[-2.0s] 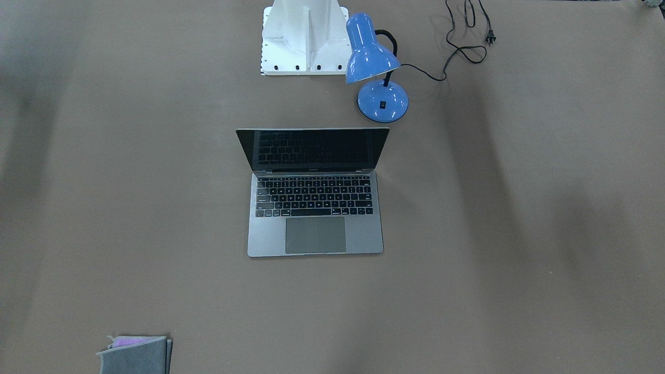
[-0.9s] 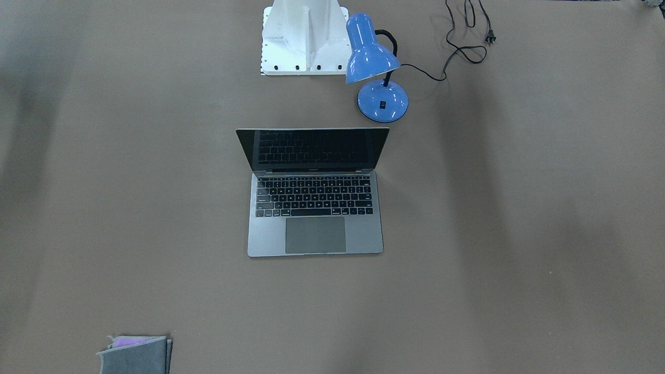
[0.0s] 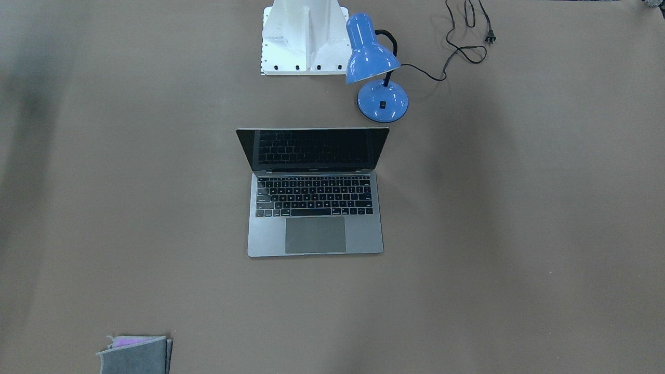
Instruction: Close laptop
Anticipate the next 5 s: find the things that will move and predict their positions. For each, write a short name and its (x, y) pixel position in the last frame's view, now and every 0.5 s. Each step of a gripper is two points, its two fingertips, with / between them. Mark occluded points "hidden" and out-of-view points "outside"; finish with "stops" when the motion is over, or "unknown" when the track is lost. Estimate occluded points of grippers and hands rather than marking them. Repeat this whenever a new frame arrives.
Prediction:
robot's left gripper: outside outside outside/(646, 139) (600, 153)/(562, 130) (518, 144)/(484, 124) (466, 132)/(432, 116) (427, 122)/(393, 109) (399, 117)/(393, 115) (384, 113)/(384, 113) (380, 116)/(380, 116) (372, 120)/(372, 120)
robot's right gripper: outside outside outside (60, 119)/(17, 126) (124, 109)/(88, 113) (178, 95)/(140, 96) (215, 84)/(182, 83) (220, 81)/(219, 81) (233, 91)/(233, 91) (247, 105)/(247, 105) (254, 121)/(254, 121)

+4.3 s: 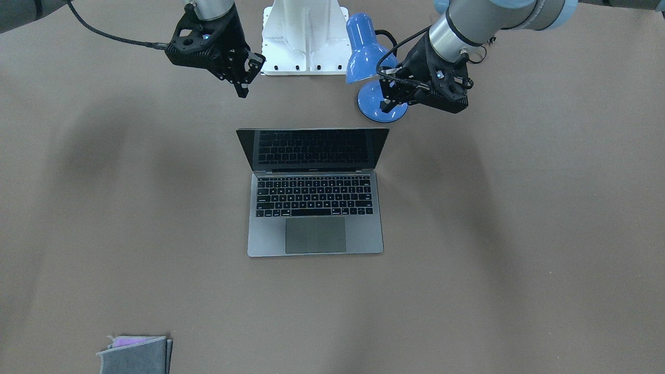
silver laptop: (315, 192) (315, 195) (315, 197) (315, 200) (315, 206) (315, 209) stops
robot's left gripper: (381, 113)/(381, 113) (375, 119)/(375, 119) (368, 123)/(368, 123) (366, 131)/(366, 131) (366, 152)/(366, 152) (367, 176)/(367, 176) (371, 196)/(371, 196) (376, 212)/(376, 212) (379, 230)/(379, 230) (378, 233)/(378, 233) (375, 238)/(375, 238)
robot's right gripper: (243, 97)/(243, 97) (252, 116)/(252, 116) (257, 130)/(257, 130) (255, 147)/(255, 147) (254, 158)/(254, 158) (255, 170)/(255, 170) (258, 197)/(258, 197) (262, 214)/(262, 214) (264, 224)/(264, 224) (262, 231)/(262, 231) (263, 238)/(263, 238)

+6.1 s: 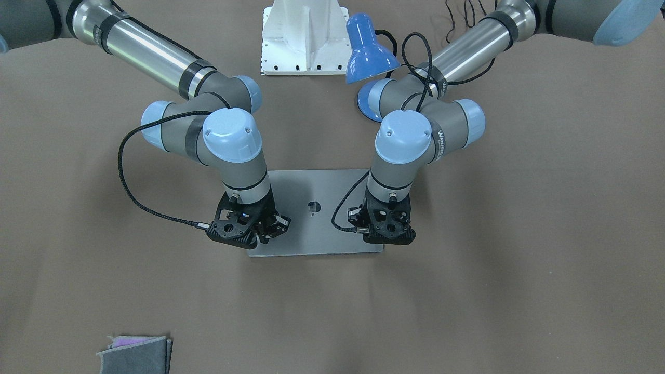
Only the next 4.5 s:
robot's left gripper: (371, 240)/(371, 240) (380, 227)/(373, 226) (454, 193)/(417, 184) (566, 180)/(519, 166) outside/(629, 140) outside outside outside stops
robot's right gripper: (266, 241)/(266, 241) (231, 230)/(228, 230) (166, 212)/(136, 209) (45, 186)/outside outside outside outside outside outside outside

